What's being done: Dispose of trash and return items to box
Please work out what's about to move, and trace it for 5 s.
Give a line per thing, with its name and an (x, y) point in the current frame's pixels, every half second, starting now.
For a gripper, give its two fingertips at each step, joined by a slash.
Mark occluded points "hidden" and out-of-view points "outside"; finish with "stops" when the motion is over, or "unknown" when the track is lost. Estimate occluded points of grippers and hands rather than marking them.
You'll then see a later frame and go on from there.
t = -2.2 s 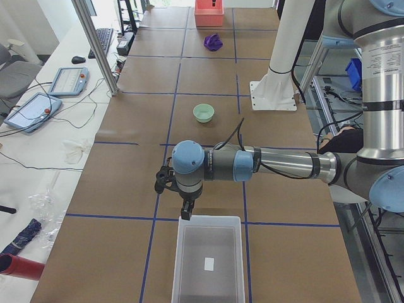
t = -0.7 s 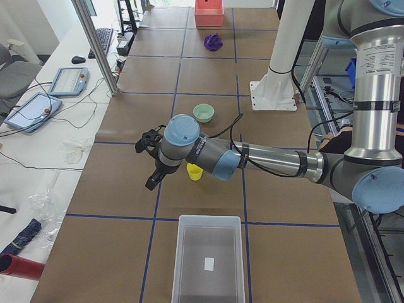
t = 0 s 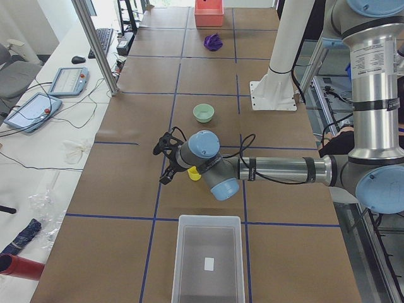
yellow cup: (195, 171) (195, 171) (195, 171) (195, 171) (195, 171) (196, 169) (196, 176) (195, 200) (193, 225) (192, 241) (192, 248)
robot's left gripper: (163, 178)/(174, 161) (180, 176)/(182, 163) (190, 177)/(189, 167) (194, 182)/(194, 172) (195, 178)/(195, 173) (195, 173)/(195, 173) (195, 181)/(195, 180) (185, 209)/(186, 208) (188, 242)/(188, 241) (191, 241)/(192, 241) (194, 233)/(194, 232)

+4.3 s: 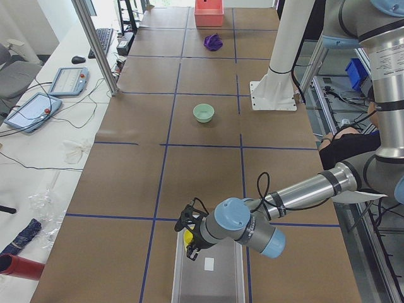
yellow cup: (192, 239) (192, 245) (192, 251) (196, 256) (201, 260) (203, 261) stops
purple cloth: (213, 42) (213, 42) (213, 42) (213, 42) (213, 42) (213, 42) (213, 42) (212, 42) (212, 41) (207, 27) (202, 8)
robot's left gripper: (189, 248)/(189, 247) (193, 235)/(194, 235) (190, 234)/(195, 226) (171, 219)/(184, 201) (155, 199)/(169, 182) (149, 193)/(164, 177) (148, 192)/(162, 176) (148, 192)/(162, 175) (147, 191)/(162, 175) (148, 188)/(162, 172) (149, 182)/(162, 166)
robot's right gripper: (205, 3)/outside (205, 3)/outside (205, 3)/outside (202, 6)/(199, 1) (203, 21)/(202, 17) (207, 37)/(204, 31) (210, 44)/(206, 37) (210, 44)/(208, 41) (208, 37)/(208, 37) (204, 9)/(204, 9) outside

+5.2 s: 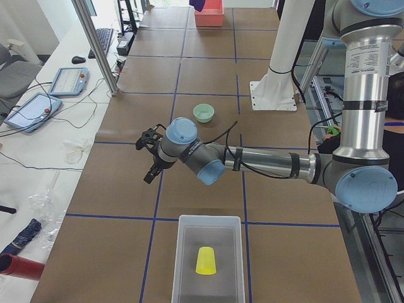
light green bowl: (203, 113) (203, 113) hidden hidden hidden hidden (203, 112) (202, 110) (198, 122) (191, 143) (185, 167)
purple cloth: (198, 3) (206, 4) (210, 7) (211, 11) stops
robot's left gripper: (149, 180)/(162, 164) (151, 174)/(164, 158) (150, 167)/(163, 152) (158, 141)/(167, 126) (183, 123)/(186, 109) (199, 120)/(198, 110) (204, 124)/(202, 115) (206, 120)/(205, 117) (197, 118)/(197, 118) (185, 134)/(185, 134) (179, 174)/(180, 174)

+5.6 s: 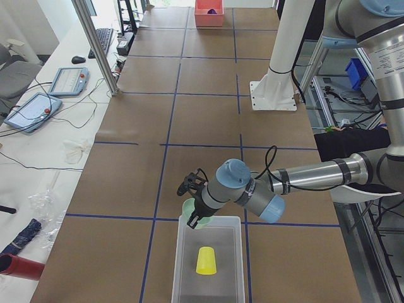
yellow cup: (206, 261) (206, 262) (207, 264) (207, 266) (219, 276) (226, 280) (224, 280) (221, 278) (217, 276) (214, 274) (210, 271)
light green bowl: (197, 213) (197, 222) (197, 230) (197, 238) stops
robot's left gripper: (190, 222)/(190, 221) (195, 247)/(195, 246) (193, 251)/(193, 250) (191, 241)/(194, 238) (182, 235)/(193, 219) (174, 202)/(185, 184) (189, 218)/(195, 197) (195, 221)/(199, 199) (190, 222)/(195, 200) stops
robot's right gripper: outside outside outside outside outside outside outside outside (208, 0)/outside (209, 1)/outside (209, 4)/outside

